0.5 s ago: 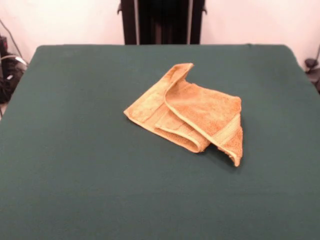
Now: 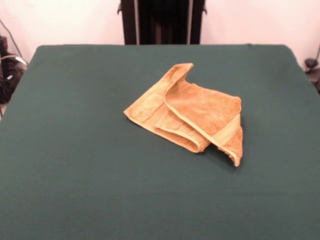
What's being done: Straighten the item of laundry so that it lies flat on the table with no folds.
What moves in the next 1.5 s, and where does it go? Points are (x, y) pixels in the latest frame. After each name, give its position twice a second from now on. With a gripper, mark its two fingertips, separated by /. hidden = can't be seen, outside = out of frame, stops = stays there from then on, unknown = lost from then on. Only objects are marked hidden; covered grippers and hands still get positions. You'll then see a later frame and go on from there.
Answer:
gripper: outside outside/(282, 3) (308, 8)/(289, 13) outside

